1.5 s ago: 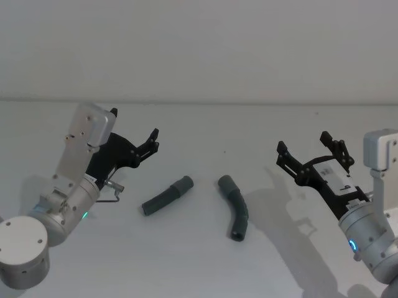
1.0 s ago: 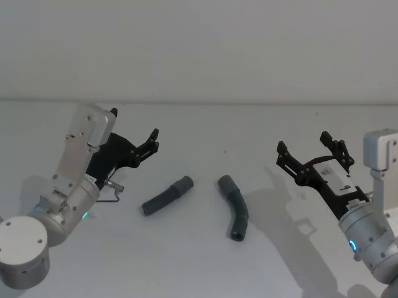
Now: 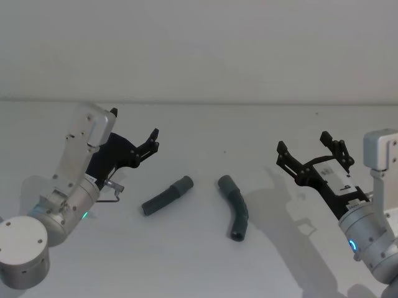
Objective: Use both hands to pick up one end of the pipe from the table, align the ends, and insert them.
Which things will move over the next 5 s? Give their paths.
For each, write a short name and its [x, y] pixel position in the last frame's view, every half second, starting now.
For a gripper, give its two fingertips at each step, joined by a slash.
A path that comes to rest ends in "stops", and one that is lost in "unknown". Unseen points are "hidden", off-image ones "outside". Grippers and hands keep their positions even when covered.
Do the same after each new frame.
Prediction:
robot's left gripper: [116, 109]/[156, 131] [116, 109]/[156, 131] [116, 109]/[156, 131] [116, 109]/[156, 131] [116, 109]/[156, 131] [116, 109]/[156, 131] [123, 108]/[161, 130] [145, 122]/[178, 145] [154, 152]/[182, 176] [151, 169]/[176, 194] [157, 169]/[180, 196]
robot's right gripper: [281, 145]/[322, 134] [281, 145]/[322, 134] [281, 145]/[322, 134] [281, 145]/[322, 134] [281, 145]/[322, 134] [281, 145]/[322, 134] [279, 144]/[320, 134] [272, 151]/[313, 144] [260, 166]/[302, 159] [237, 177]/[277, 166] [222, 194]/[260, 180]

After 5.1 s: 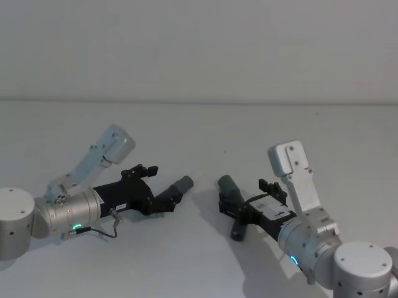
gray pipe with white connector: [170, 194] [170, 194] [170, 194] [170, 194] [170, 194] [170, 194] [170, 194] [170, 194] [170, 192] [170, 190] [172, 178]
curved gray pipe: [237, 207] [237, 207] [237, 207] [237, 207] [237, 208] [237, 208] [237, 208] [237, 208] [237, 207] [238, 204] [244, 189]
robot's left gripper: [158, 168]/[181, 195] [161, 167]/[183, 195] [160, 172]/[183, 199] [160, 174]/[183, 201] [160, 174]/[183, 202] [160, 176]/[183, 203] [159, 178]/[183, 205] [161, 181]/[179, 202] [165, 188]/[173, 196] [165, 186]/[173, 195] [168, 173]/[174, 183]
robot's right gripper: [221, 197]/[258, 183] [219, 209]/[255, 194] [219, 212]/[254, 195] [224, 209]/[247, 198] [232, 206]/[241, 201] [232, 206]/[241, 201] [232, 206]/[241, 201] [232, 206]/[241, 201] [232, 206]/[241, 201] [232, 204]/[241, 200] [238, 187]/[248, 182]

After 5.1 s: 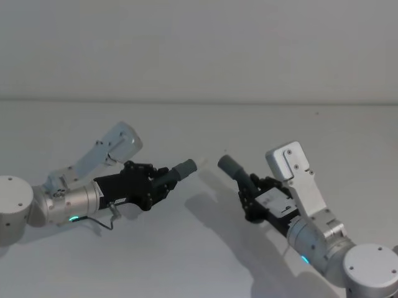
gray pipe with white connector: [173, 176] [176, 172] [180, 168] stops
curved gray pipe: [246, 185] [251, 178] [257, 172] [264, 184] [270, 186] [275, 172] [264, 173] [256, 172] [254, 172] [253, 171] [249, 171]
robot's left gripper: [169, 171]/[175, 181] [172, 163]/[177, 176] stops
robot's right gripper: [241, 183]/[250, 178] [253, 171]/[262, 163] [253, 176]/[261, 166] [258, 196]/[262, 184] [273, 194]/[277, 182] [273, 177]/[278, 165] [263, 179]/[268, 167] [254, 176]/[258, 164] [252, 180]/[256, 168] [252, 173]/[255, 161] [244, 177]/[248, 165]

